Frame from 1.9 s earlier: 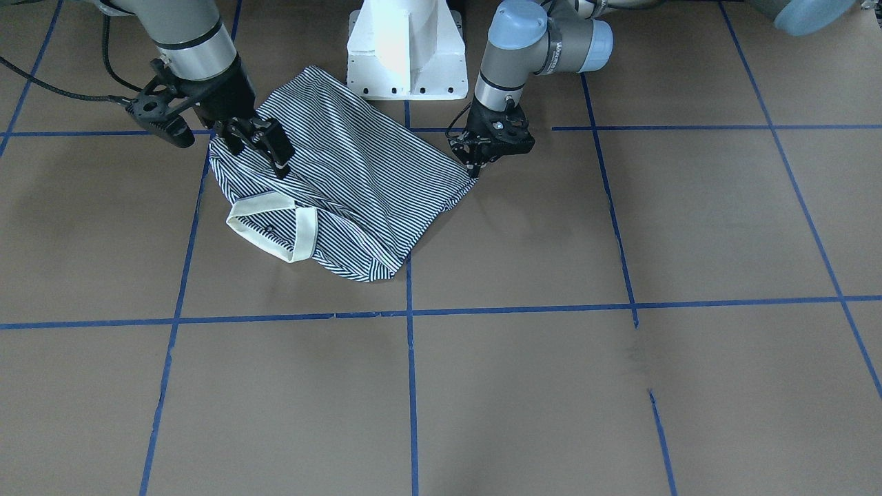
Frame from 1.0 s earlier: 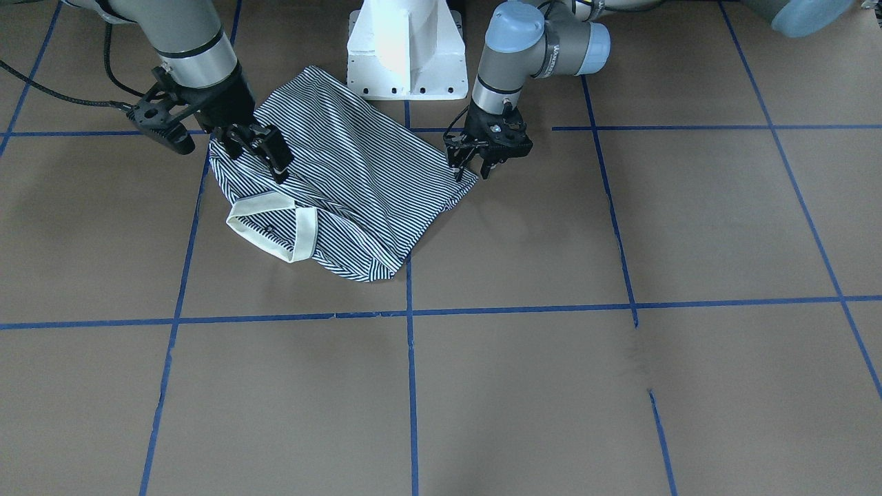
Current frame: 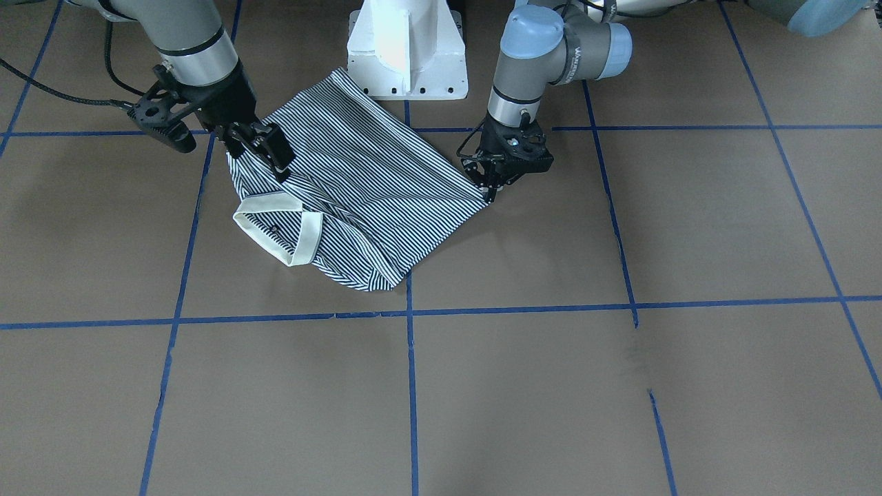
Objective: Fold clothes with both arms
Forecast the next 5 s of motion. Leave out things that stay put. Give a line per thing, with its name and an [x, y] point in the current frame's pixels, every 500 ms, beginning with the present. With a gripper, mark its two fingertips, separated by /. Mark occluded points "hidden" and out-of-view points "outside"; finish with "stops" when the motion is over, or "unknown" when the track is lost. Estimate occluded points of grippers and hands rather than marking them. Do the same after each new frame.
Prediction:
striped shirt with white collar: [353, 189] [374, 216] [396, 242] [411, 260] stops
robot's left gripper: [487, 203]/[486, 204] [505, 294]/[504, 294] [519, 376]/[503, 378] [554, 326]/[530, 325] [584, 300]/[561, 298] [589, 296]/[566, 294] stops
robot's right gripper: [284, 178]/[242, 157] [285, 179]/[243, 158] [290, 189]/[248, 169] [340, 282]/[295, 264] [386, 334]/[333, 324] [401, 316]/[350, 314] [391, 311]/[341, 311] [333, 316]/[281, 318] [324, 295]/[271, 295] [371, 215]/[333, 202] [371, 169]/[340, 155]

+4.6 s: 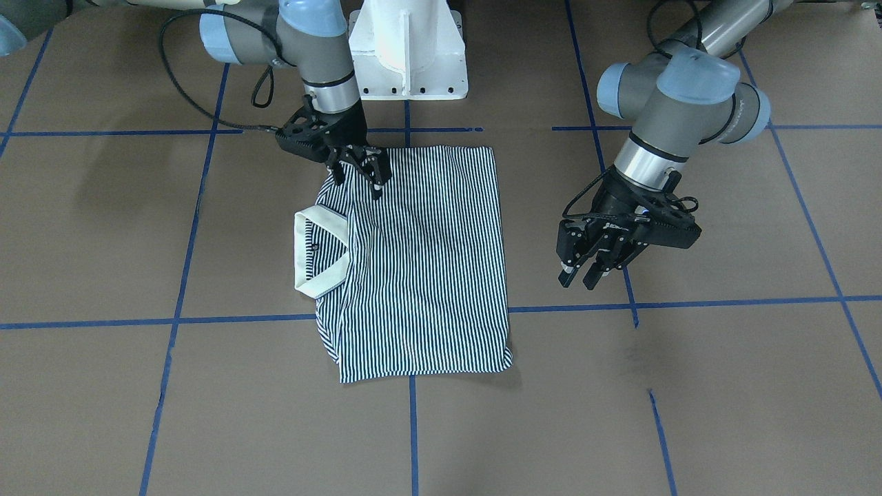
robot's left gripper: [586, 289]/[563, 287] [588, 290]/[564, 288] [586, 290]/[563, 288] [586, 289]/[562, 287] [587, 289]/[564, 287] [585, 286]/[562, 284] [537, 211]/[520, 212] [500, 161]/[484, 163] [496, 154]/[480, 156] [492, 150]/[477, 152] [489, 149]/[475, 151]
robot's right gripper: [377, 199]/[342, 186] [367, 167]/[336, 152] [363, 160]/[338, 146] [358, 160]/[342, 152] [352, 157]/[350, 156] [354, 151]/[354, 151] stops

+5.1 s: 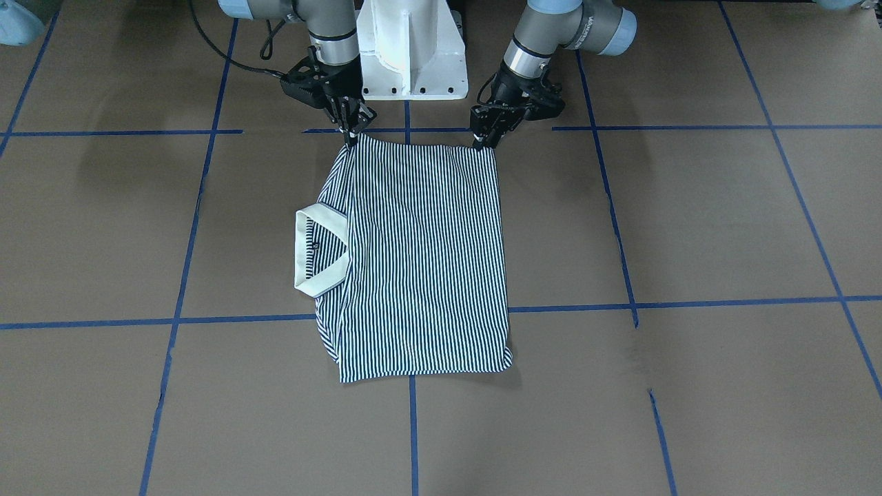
robot's left gripper: [489, 149]/[475, 152] [489, 152]/[478, 154] [482, 149]/[482, 149] [478, 104]/[478, 104] [469, 124]/[469, 124] [493, 216]/[493, 216] [506, 294]/[502, 295] [538, 328]/[520, 330] [486, 279]/[486, 279] [444, 239]/[444, 239] [434, 266]/[434, 266]
robot's right gripper: [353, 145]/[353, 145] [353, 145]/[353, 145] [353, 145]/[353, 144] [339, 112]/[339, 112] [334, 136]/[334, 136] [347, 240]/[346, 239] [352, 326]/[346, 322] [347, 381]/[305, 353] [327, 375]/[282, 349] [311, 363]/[265, 340] [303, 356]/[258, 334]

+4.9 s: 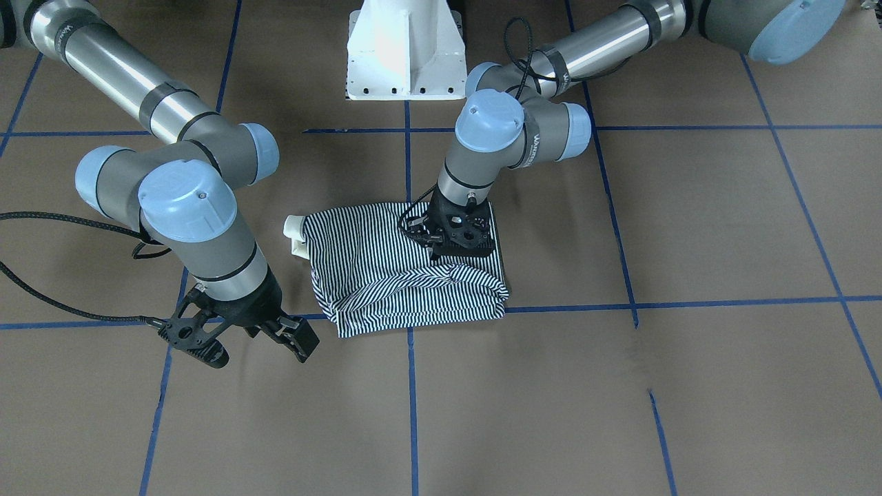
robot's left gripper: [432, 259]/[431, 259] [460, 317]/[460, 317] [510, 361]/[510, 361] [666, 354]/[665, 354] [865, 334]/[864, 334] outside outside outside outside outside outside/[876, 148]
robot's right gripper: [305, 357]/[259, 334] [300, 349]/[255, 327] [287, 345]/[243, 323] [145, 359]/[94, 343] outside outside outside outside outside outside outside

